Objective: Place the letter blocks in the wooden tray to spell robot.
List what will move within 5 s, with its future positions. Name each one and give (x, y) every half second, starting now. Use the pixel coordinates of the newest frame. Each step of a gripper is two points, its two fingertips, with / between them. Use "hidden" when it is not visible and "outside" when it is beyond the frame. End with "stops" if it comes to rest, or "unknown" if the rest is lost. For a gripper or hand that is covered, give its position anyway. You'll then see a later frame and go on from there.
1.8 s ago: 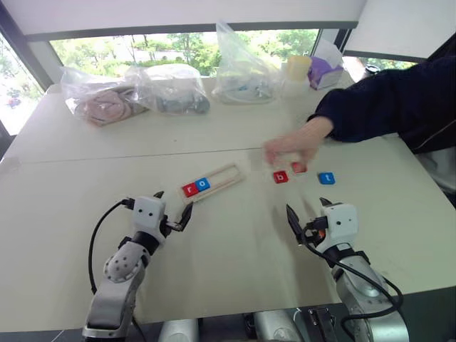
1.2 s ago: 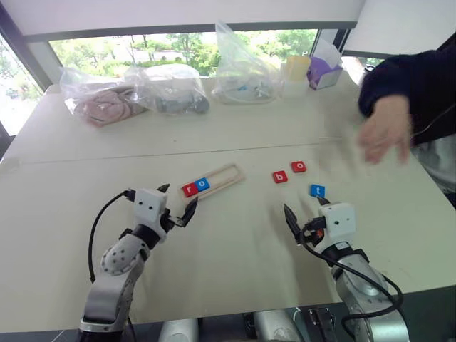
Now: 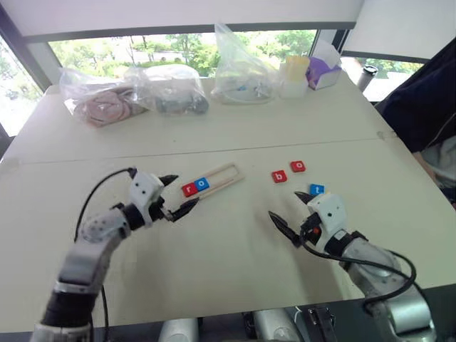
wooden tray: (212, 184) (212, 184) (212, 184) (212, 184) (221, 193) (238, 210) (256, 228) (253, 228) (251, 228) stops
red letter r block: (190, 190) (190, 190) (190, 190) (190, 190) (197, 196) (212, 210) (228, 226) (225, 227) (223, 227) stops
blue letter o block: (202, 184) (202, 184) (202, 184) (202, 184) (211, 192) (227, 208) (244, 225) (240, 225) (238, 225) stops
red letter b block: (280, 177) (280, 177) (280, 177) (280, 177) (280, 177) (279, 177) (278, 177) (277, 177) (276, 176) (274, 176) (285, 186)
left gripper: (179, 176)/(199, 198) (184, 177)/(200, 200) (190, 178)/(200, 202) (191, 179)/(200, 203) (198, 186)/(206, 210) (214, 200)/(219, 225) (230, 215)/(234, 243) (219, 212)/(225, 241) (206, 207)/(213, 236) (192, 201)/(202, 231) (199, 200)/(208, 231)
right gripper: (294, 192)/(268, 211) (288, 192)/(265, 215) (282, 192)/(261, 219) (278, 192)/(259, 221) (280, 189)/(262, 219) (285, 186)/(267, 215) (291, 182)/(271, 210) (286, 179)/(266, 204) (283, 174)/(261, 194) (281, 170)/(256, 183) (290, 179)/(273, 189)

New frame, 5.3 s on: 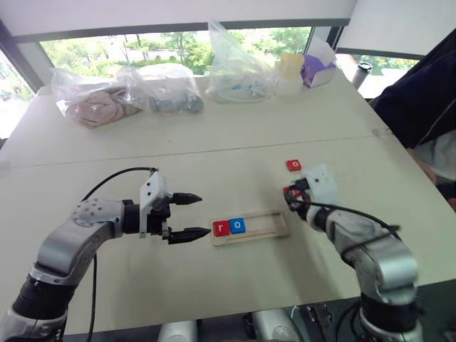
red letter b block: (292, 192) (305, 220) (308, 222) (307, 222) (299, 220) (262, 221) (259, 222) stops
left gripper: (202, 199)/(212, 230) (210, 203)/(216, 235) (212, 206)/(217, 240) (215, 207)/(219, 244) (212, 197)/(217, 234) (211, 183)/(218, 222) (210, 185)/(217, 223) (211, 184)/(218, 222) (212, 182)/(220, 220) (216, 183)/(223, 222) (218, 182)/(226, 221)
right gripper: (298, 185)/(285, 194) (312, 209)/(294, 217) (317, 205)/(297, 221) (312, 207)/(307, 233) (302, 213)/(300, 228) (265, 213)/(265, 230) (262, 214)/(262, 231) (259, 212)/(261, 231) (262, 194)/(264, 226) (303, 149)/(283, 168) (304, 158)/(283, 168)

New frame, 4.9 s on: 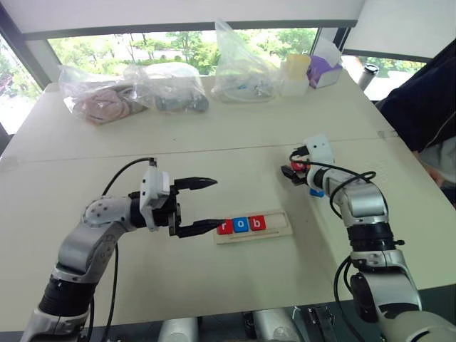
red letter o block: (298, 166) (306, 170) (316, 208) (313, 222) (313, 222) (313, 222) (310, 217) (284, 218) (276, 219) (271, 221) (268, 220)
right gripper: (303, 157)/(281, 167) (309, 163)/(292, 171) (318, 202)/(300, 207) (325, 197)/(298, 207) (320, 209)/(311, 237) (314, 208)/(310, 237) (306, 210)/(305, 225) (279, 209)/(279, 227) (271, 211)/(271, 228) (266, 212)/(267, 229) (264, 212)/(265, 229)

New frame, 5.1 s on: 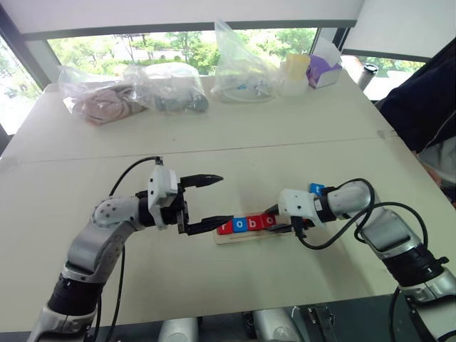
blue letter t block: (316, 190) (316, 190) hidden hidden hidden (317, 190) (318, 193) (316, 209) (313, 223) stops
right gripper: (264, 212)/(265, 229) (261, 202)/(264, 235) (268, 174)/(261, 204) (268, 176)/(261, 207) (292, 175)/(279, 198) (335, 176)/(310, 184) (323, 186)/(303, 192) (321, 202)/(305, 211) (313, 211)/(296, 225) (317, 205)/(306, 231) (309, 212)/(307, 230)

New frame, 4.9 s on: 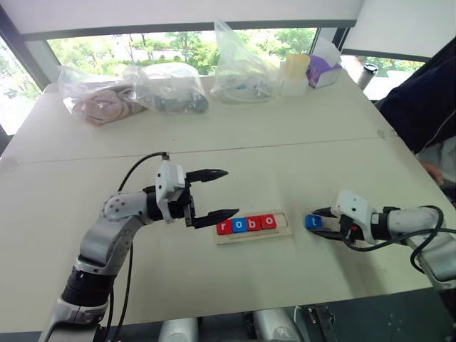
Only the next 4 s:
blue letter t block: (313, 222) (300, 220) (287, 220) (282, 220) (279, 220) stops
left gripper: (229, 172)/(239, 209) (228, 172)/(239, 209) (228, 173)/(239, 210) (227, 173)/(239, 210) (227, 173)/(239, 210) (227, 174)/(239, 211) (227, 174)/(239, 211) (227, 174)/(239, 211) (212, 183)/(224, 217)
right gripper: (311, 212)/(309, 230) (297, 212)/(297, 229) (284, 212)/(286, 228) (279, 212)/(281, 228) (276, 212)/(278, 229) (276, 206)/(278, 227) (280, 195)/(282, 227) (286, 188)/(285, 219) (299, 196)/(298, 229)

